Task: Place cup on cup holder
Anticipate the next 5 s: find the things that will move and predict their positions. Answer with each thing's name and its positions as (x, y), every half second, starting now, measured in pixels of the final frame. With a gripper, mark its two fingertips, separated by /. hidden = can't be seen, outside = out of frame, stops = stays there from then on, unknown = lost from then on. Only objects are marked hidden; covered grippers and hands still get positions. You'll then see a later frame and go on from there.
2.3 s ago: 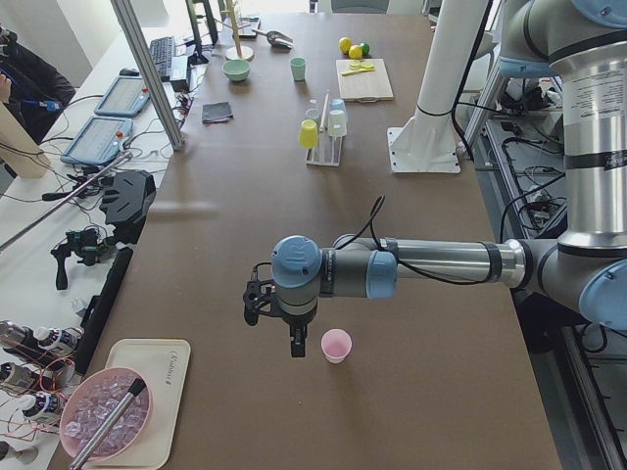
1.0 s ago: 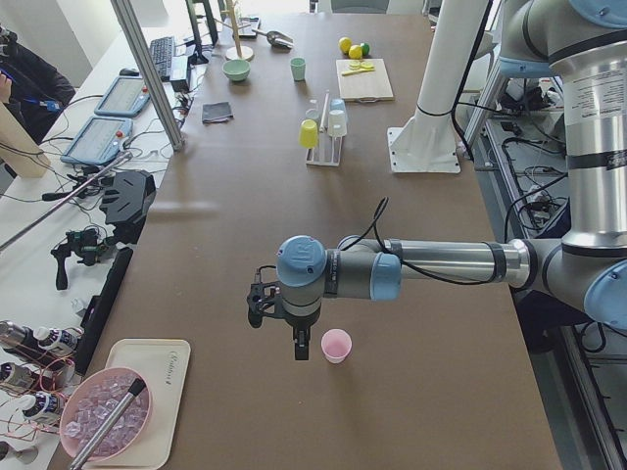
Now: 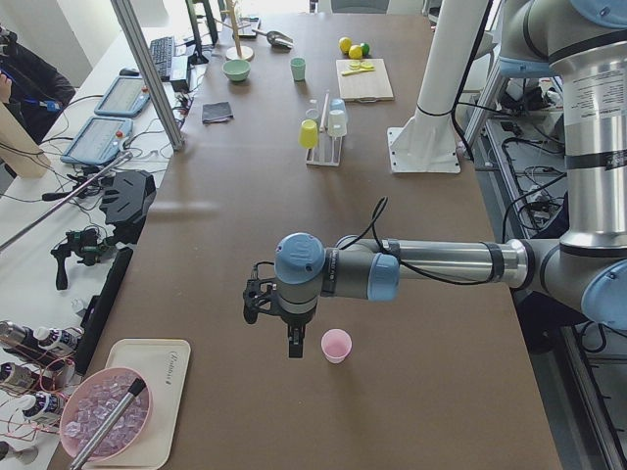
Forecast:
robot's left gripper: (293, 348)/(296, 312) (288, 346)/(294, 310) (272, 318)/(284, 287) (275, 304)/(291, 281) (284, 307)/(305, 289) (283, 305)/(309, 297) (302, 306)/(331, 302) (319, 317)/(350, 315) (325, 334)/(357, 332) (324, 336)/(356, 335) (324, 346)/(355, 345)
robot's right gripper: (314, 10)/(316, 3) (314, 10)/(316, 3) (314, 10)/(316, 3) (314, 10)/(316, 3) (313, 9)/(316, 3) (312, 9)/(314, 2) (311, 8)/(313, 1) (309, 8)/(310, 1) (305, 11)/(305, 4) (301, 16)/(299, 8) (301, 23)/(297, 13)

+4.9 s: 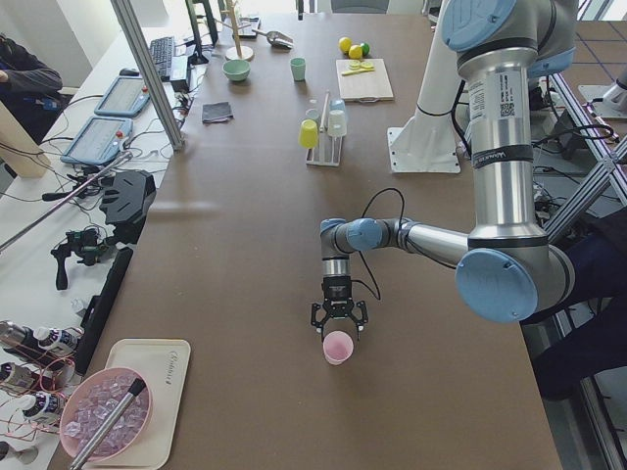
pink cup: (337, 349) (337, 350) (338, 351) (339, 353) (340, 356) (342, 358) (342, 360) (342, 361) (342, 362) (339, 358) (329, 347)
robot's left gripper: (324, 344)/(356, 343) (324, 350)/(356, 349) (324, 355)/(356, 354) (325, 358)/(357, 357) (327, 365)/(359, 364) (327, 366)/(360, 366) (327, 366)/(359, 366) (327, 367)/(359, 367) (326, 370)/(358, 371) (326, 365)/(350, 366) (313, 352)/(337, 354)
robot's right gripper: (300, 21)/(298, 11) (304, 31)/(299, 20) (309, 34)/(299, 25) (308, 37)/(298, 28) (308, 45)/(297, 35) (305, 58)/(292, 49) (299, 66)/(284, 59) (295, 71)/(279, 66) (296, 74)/(280, 70) (301, 72)/(285, 70) (303, 72)/(287, 70)

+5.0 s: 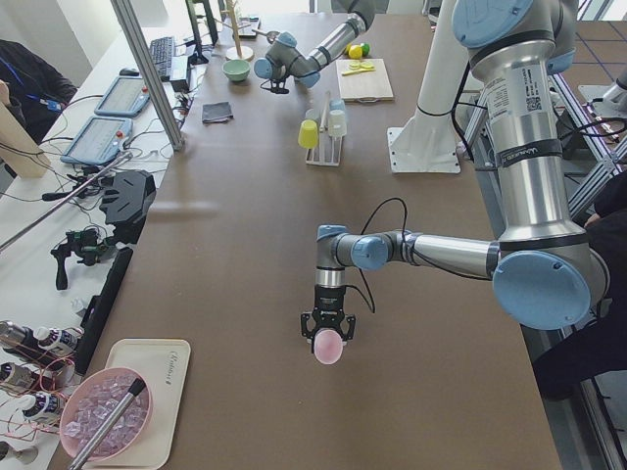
pink cup: (328, 347) (312, 316) (291, 299) (280, 286) (270, 273) (259, 249) (273, 207) (288, 164) (297, 137) hidden hidden
robot's left gripper: (312, 350)/(336, 352) (296, 321)/(320, 323) (273, 302)/(297, 302) (263, 287)/(284, 281) (247, 273)/(269, 267) (237, 242)/(258, 237) (244, 194)/(265, 190) (267, 152)/(289, 151) (300, 116)/(321, 115) (316, 96)/(336, 96) (318, 95)/(336, 96)
robot's right gripper: (303, 72)/(287, 70) (305, 72)/(289, 71) (306, 70)/(290, 69) (306, 69)/(290, 67) (306, 67)/(290, 65) (307, 66)/(291, 65) (306, 65)/(292, 64) (304, 59)/(292, 59) (298, 57)/(285, 55) (288, 61)/(275, 57) (291, 62)/(279, 57)

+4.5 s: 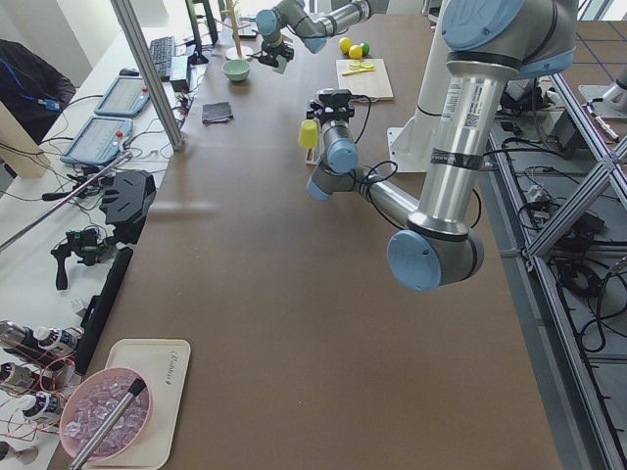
green cup: (280, 64) (278, 61) (276, 59) (273, 57) (273, 59) (278, 65) (287, 74) (292, 78) (296, 82) (302, 87) (307, 92)
robot's left gripper: (316, 96)/(336, 96) (318, 95)/(336, 96) (332, 102)/(349, 104) (337, 106)/(354, 107) (336, 107)/(353, 108) (335, 108)/(352, 110) (334, 110)/(350, 111) (330, 111)/(353, 113) (329, 111)/(352, 113) (311, 107)/(335, 109) (284, 131)/(308, 130)
robot's right gripper: (288, 61)/(275, 57) (291, 62)/(279, 57) (286, 62)/(275, 57) (282, 59)/(271, 54) (282, 58)/(270, 54) (285, 68)/(272, 64) (297, 75)/(282, 72) (300, 79)/(285, 77) (304, 83)/(288, 80) (313, 91)/(297, 89) (315, 94)/(299, 92)

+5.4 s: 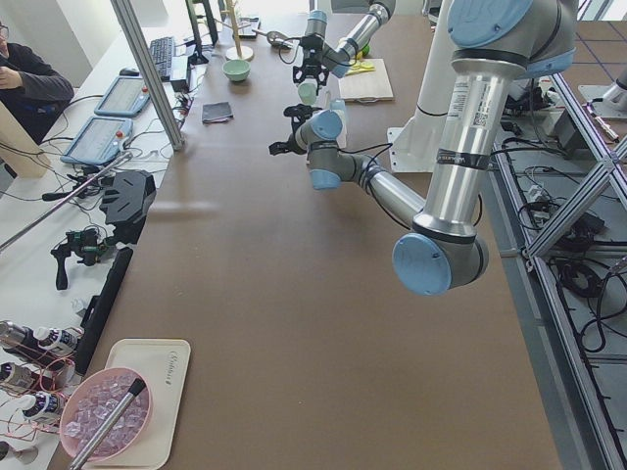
green cup: (308, 93) (309, 93) (310, 92) (311, 94) (312, 100) (312, 106) stops
robot's left gripper: (271, 180)/(294, 175) (256, 236)/(277, 225) (267, 257)/(280, 235) (284, 317)/(285, 284) (301, 352)/(301, 315) (295, 347)/(298, 310) (285, 338)/(293, 302) (282, 331)/(291, 296) (285, 319)/(289, 283) (290, 326)/(291, 291) (287, 324)/(289, 289)
robot's right gripper: (316, 93)/(300, 92) (317, 94)/(301, 93) (318, 93)/(302, 92) (318, 93)/(301, 92) (320, 90)/(298, 88) (318, 83)/(297, 82) (312, 64)/(292, 64) (307, 43)/(292, 42) (304, 31)/(297, 27) (304, 20)/(304, 13) (312, 3)/outside

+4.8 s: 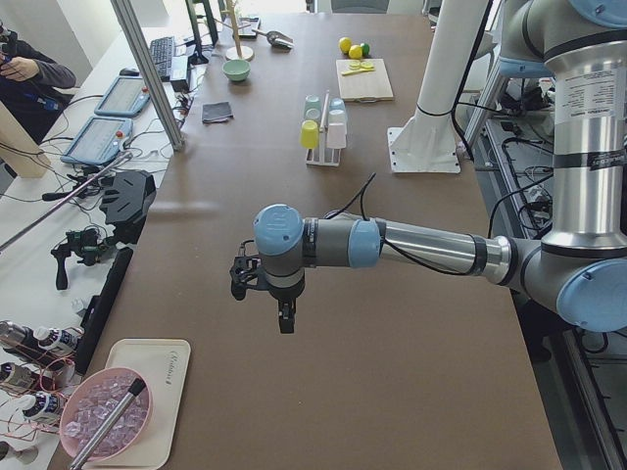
robot's right gripper: (308, 10)/(311, 3) outside outside (305, 2)/outside (302, 0)/outside (304, 0)/outside (311, 1)/outside stops

